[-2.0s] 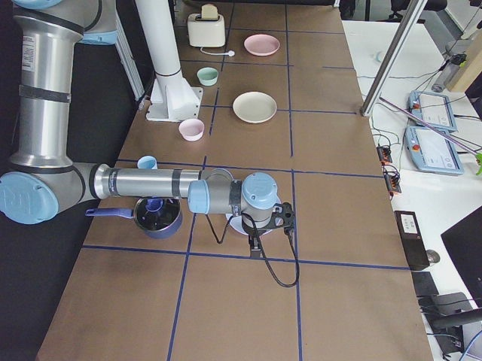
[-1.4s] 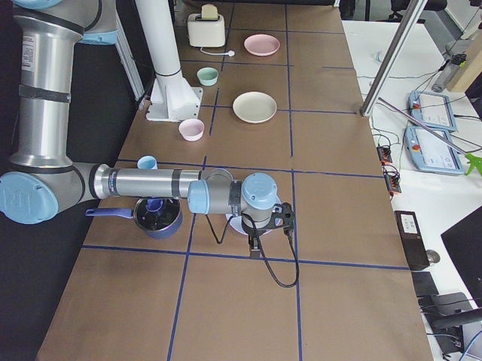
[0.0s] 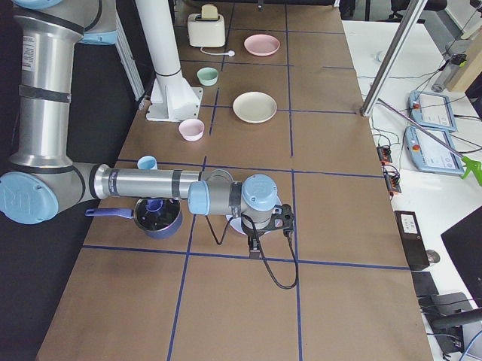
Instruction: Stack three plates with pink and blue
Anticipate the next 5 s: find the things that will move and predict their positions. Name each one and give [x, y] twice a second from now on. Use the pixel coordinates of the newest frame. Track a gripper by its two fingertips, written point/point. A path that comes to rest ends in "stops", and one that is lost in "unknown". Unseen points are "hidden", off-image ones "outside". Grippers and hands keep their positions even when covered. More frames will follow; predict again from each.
pink plate: [262, 45] [262, 45] [262, 45] [264, 48] [265, 57] [258, 76] [252, 94] [253, 99] [255, 105] stops
robot's left gripper: [259, 6]/[257, 11] [257, 25]/[257, 30] [257, 37]/[257, 41] [258, 41]/[258, 43] [266, 44]/[266, 44] [269, 56]/[269, 56] [253, 83]/[253, 84] [251, 89]/[251, 90] [254, 90]/[254, 90] [261, 83]/[261, 84] [264, 73]/[263, 75]
robot's right gripper: [251, 226]/[253, 252] [251, 226]/[253, 252] [251, 226]/[253, 252] [251, 225]/[253, 251] [251, 225]/[252, 251] [251, 225]/[253, 251] [252, 223]/[254, 249] [253, 222]/[255, 248] [252, 218]/[255, 244] [248, 219]/[252, 244] [241, 228]/[244, 253]

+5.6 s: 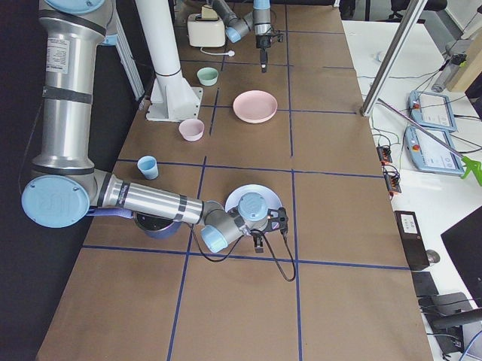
blue plate: [254, 206] [256, 201] [259, 197] [258, 172] [252, 119] [254, 109] [255, 100] [255, 102] stops
robot's left gripper: [264, 72]/[262, 73] [263, 71]/[262, 72] [262, 71]/[261, 72] [262, 71]/[261, 72] [262, 71]/[261, 72] [262, 70]/[261, 71] [262, 70]/[261, 71] [262, 70]/[261, 70] [266, 64]/[266, 65] [277, 43]/[275, 46] [282, 14]/[278, 21]
robot's right gripper: [257, 224]/[259, 246] [261, 222]/[263, 244] [261, 230]/[261, 232] [264, 192]/[264, 193] [255, 140]/[255, 141] [249, 118]/[249, 119] [252, 114]/[252, 115] [255, 111]/[254, 116] [255, 114]/[250, 130] [263, 149]/[259, 168] [262, 197]/[264, 219]

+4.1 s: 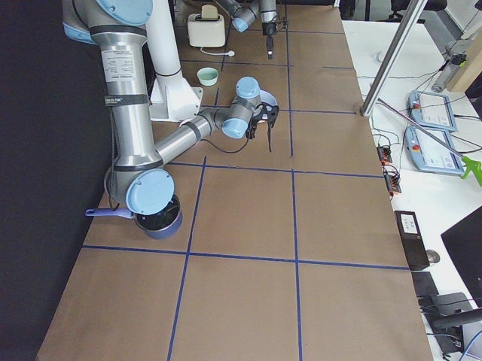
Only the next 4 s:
robot's left gripper: [269, 58]/[269, 60] [280, 35]/[277, 39] [281, 7]/[276, 14] outside/[269, 2] outside/[265, 3] outside/[264, 3] stops
robot's right gripper: [258, 120]/[252, 137] [264, 163]/[261, 183] [258, 209]/[263, 232] [246, 223]/[252, 248] [244, 218]/[250, 243] [244, 214]/[250, 240] [242, 217]/[247, 243] stops

